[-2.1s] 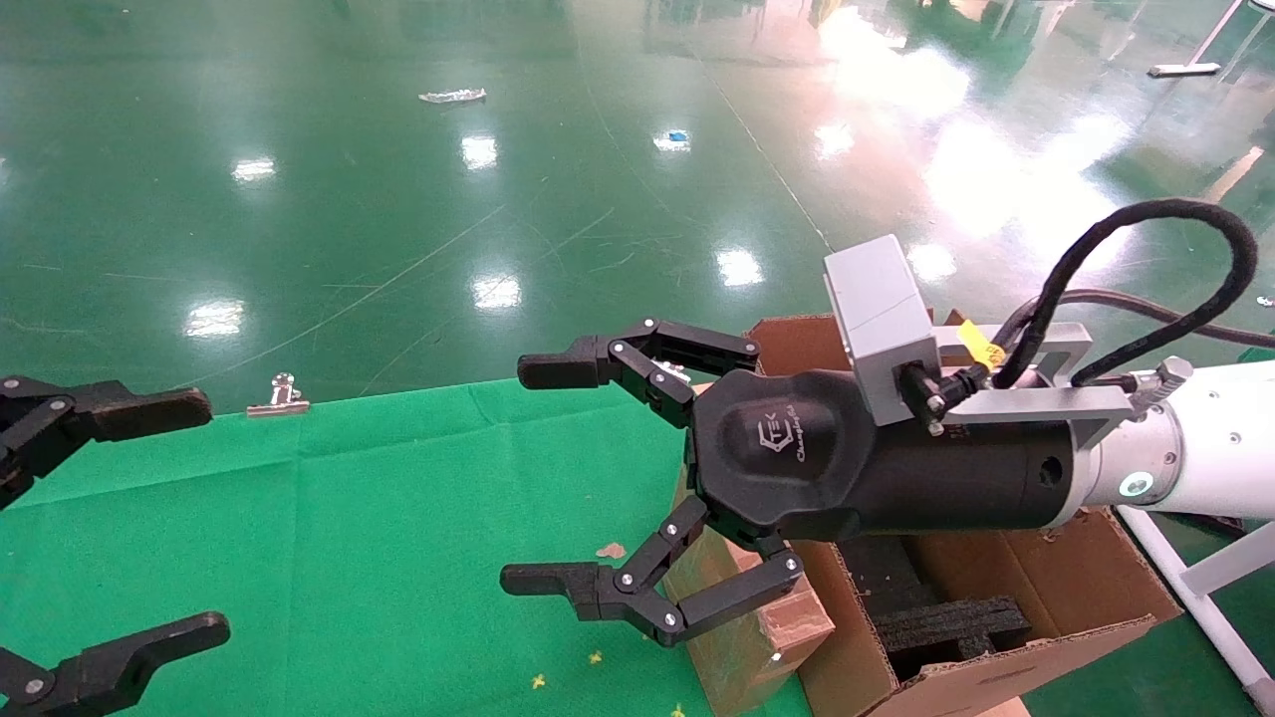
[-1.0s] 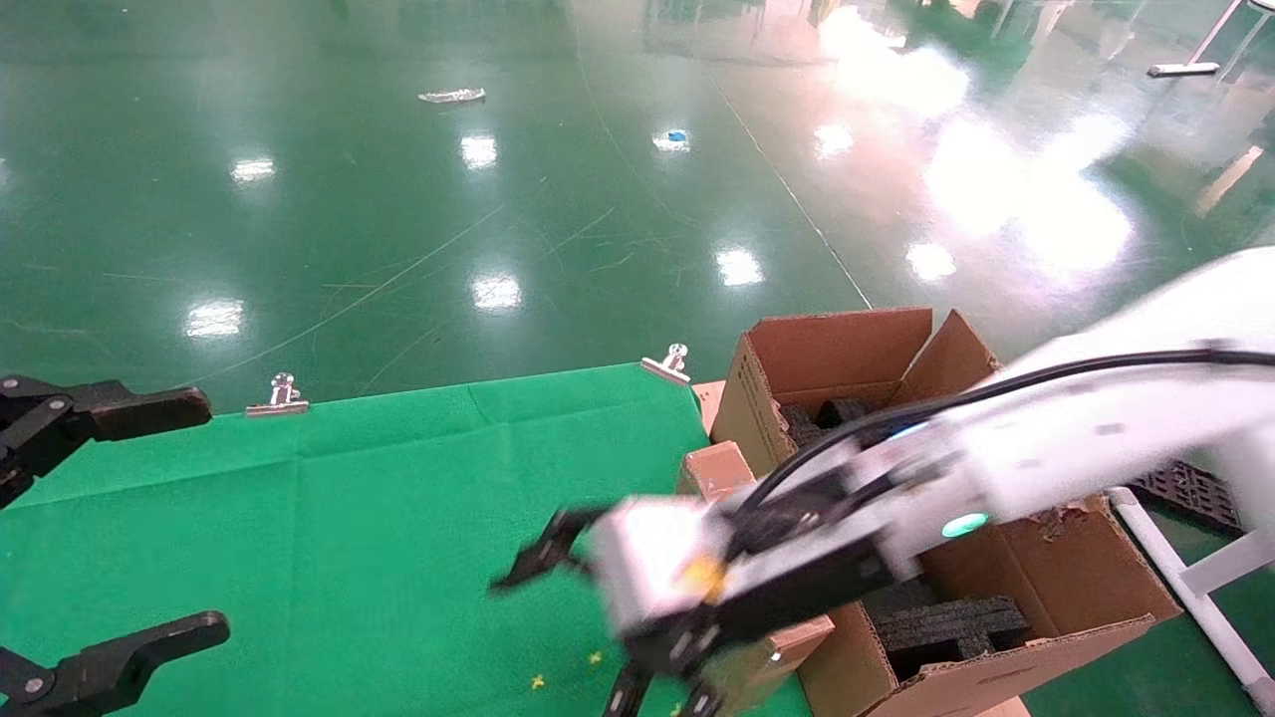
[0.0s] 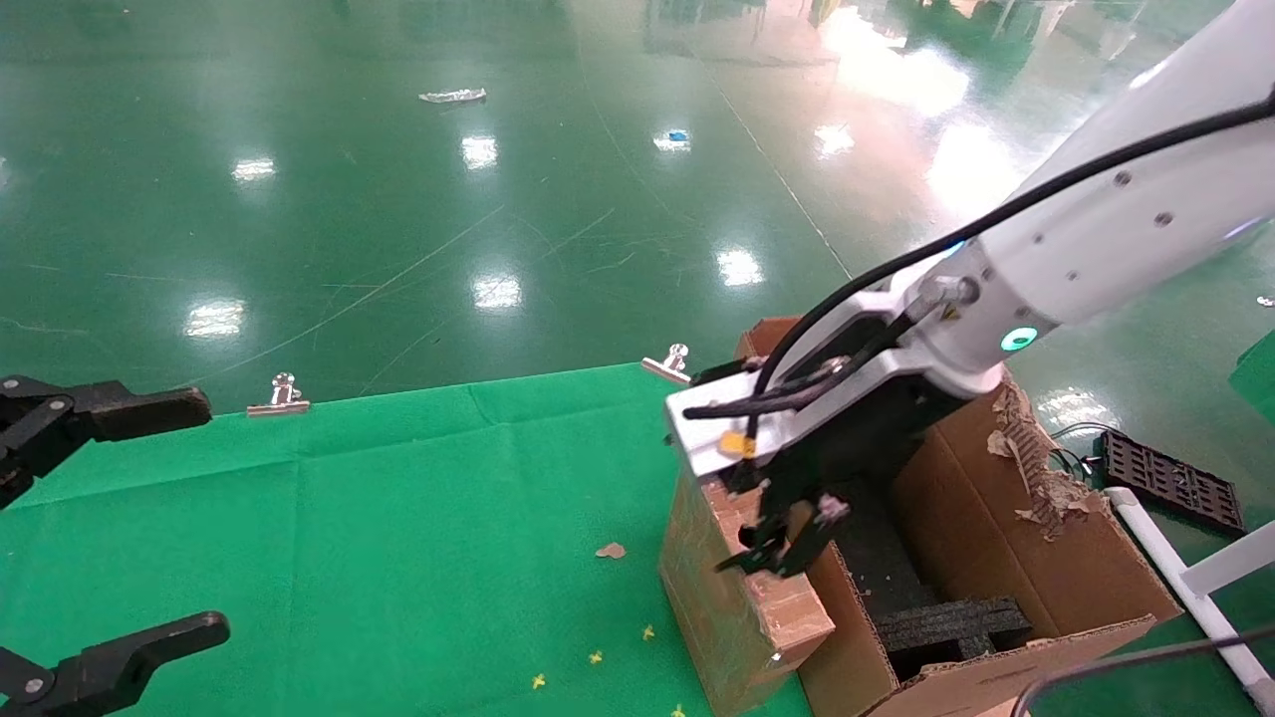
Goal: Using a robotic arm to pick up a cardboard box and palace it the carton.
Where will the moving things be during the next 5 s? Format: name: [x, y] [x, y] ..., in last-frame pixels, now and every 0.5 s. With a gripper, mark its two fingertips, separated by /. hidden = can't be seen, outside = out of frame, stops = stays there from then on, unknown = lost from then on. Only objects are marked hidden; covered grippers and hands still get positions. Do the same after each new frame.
small brown cardboard box: [741, 580] [741, 580] [741, 580] [741, 580] [744, 579] [750, 576] [737, 536] [828, 282] [961, 321] [992, 442] [989, 489]
robot's left gripper: outside/[46, 504] outside/[46, 504] outside/[46, 504] outside/[46, 504] outside/[46, 504] outside/[54, 508] [93, 667]/[85, 533] [110, 615]/[106, 568] [111, 596]/[110, 585] [111, 604]/[109, 578] [101, 649]/[94, 544]
robot's right gripper: [722, 591]/[680, 495] [788, 588]/[744, 497] [765, 566]/[767, 476] [729, 585]/[773, 522] [733, 604]/[779, 544] [742, 606]/[781, 556] [735, 544]/[757, 519] [813, 265]/[827, 256] [974, 337]/[989, 332] [1004, 444]/[1019, 440] [1000, 484]/[1014, 480]

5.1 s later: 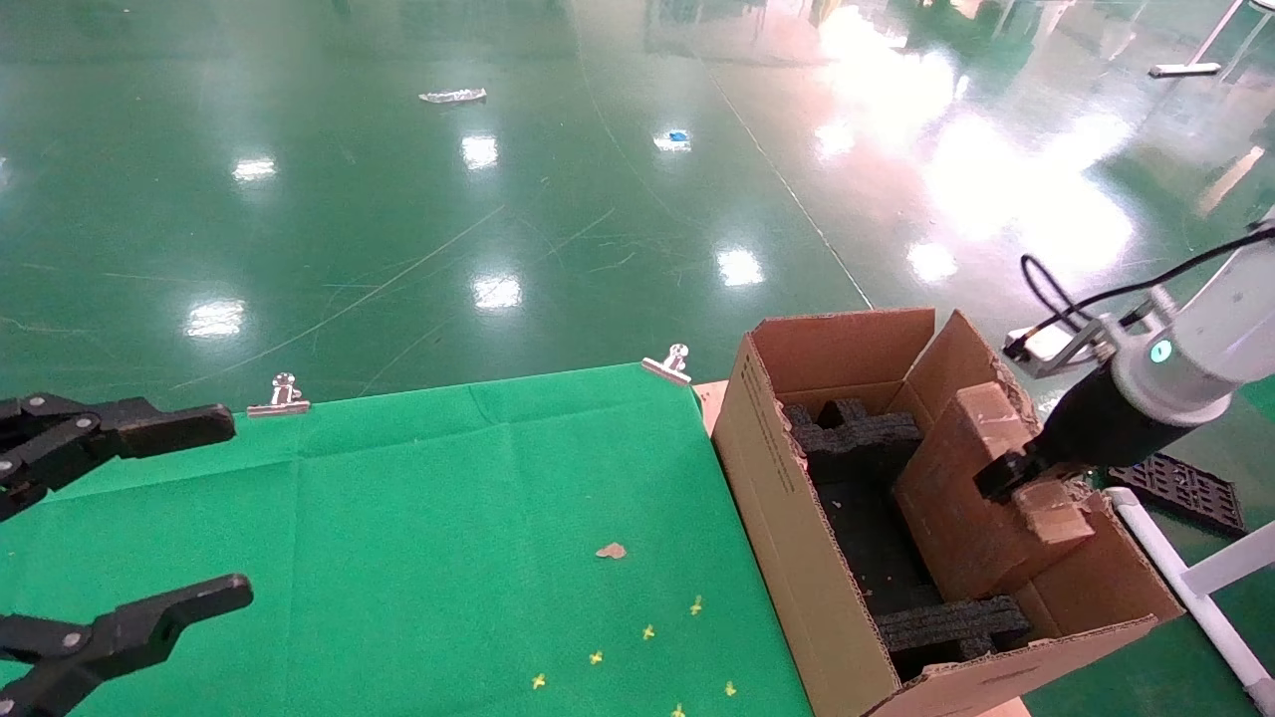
small brown cardboard box: [988, 498] [964, 522] [959, 521] [947, 525] [918, 544] stops
robot's left gripper: [97, 660]/[89, 537] [66, 713]/[58, 511] outside/[46, 504] stops
robot's right gripper: [995, 493]/[1009, 490] [964, 529]/[977, 525] [955, 532]/[966, 528] [958, 528]/[977, 521] [951, 507]/[993, 492] [936, 350]/[995, 327] [921, 242]/[986, 215] [775, 302]/[822, 267] [642, 377]/[677, 324] [559, 452]/[582, 365] [530, 552]/[539, 407]

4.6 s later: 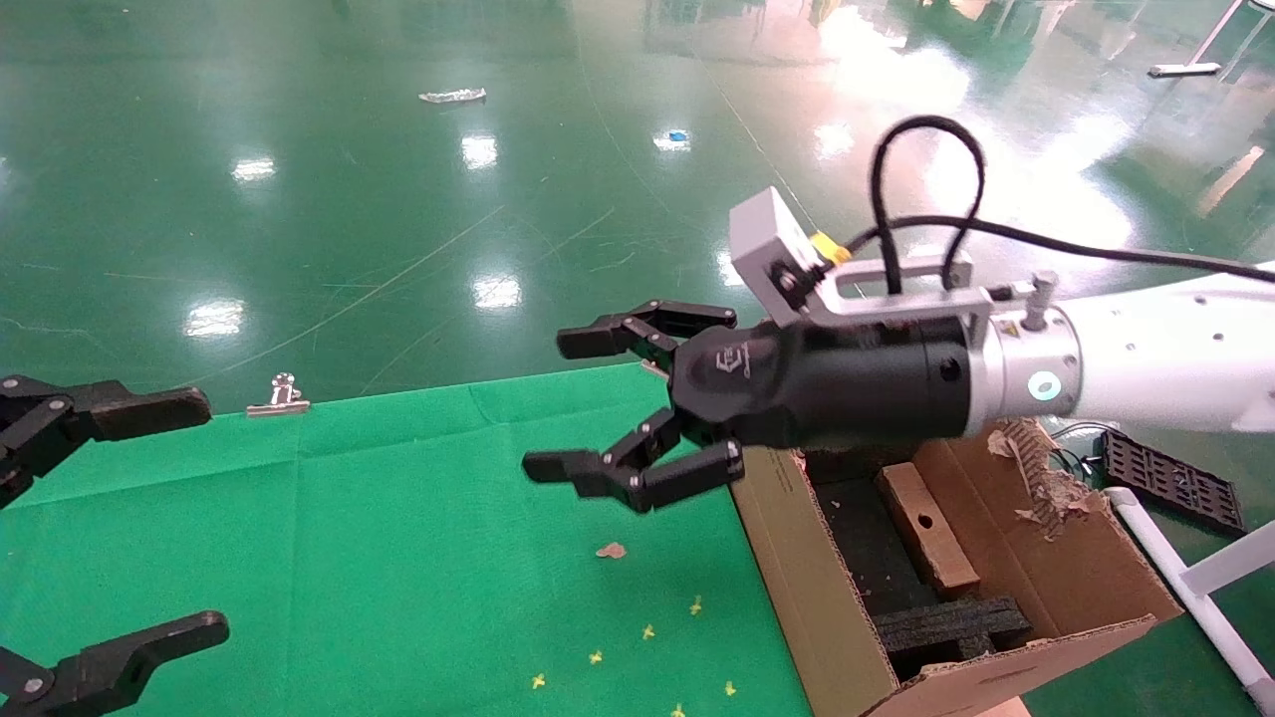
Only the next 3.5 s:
robot's right gripper: [548, 469]/[569, 373] [531, 572]/[538, 415] [533, 593]/[537, 424] [532, 585]/[537, 421] stops

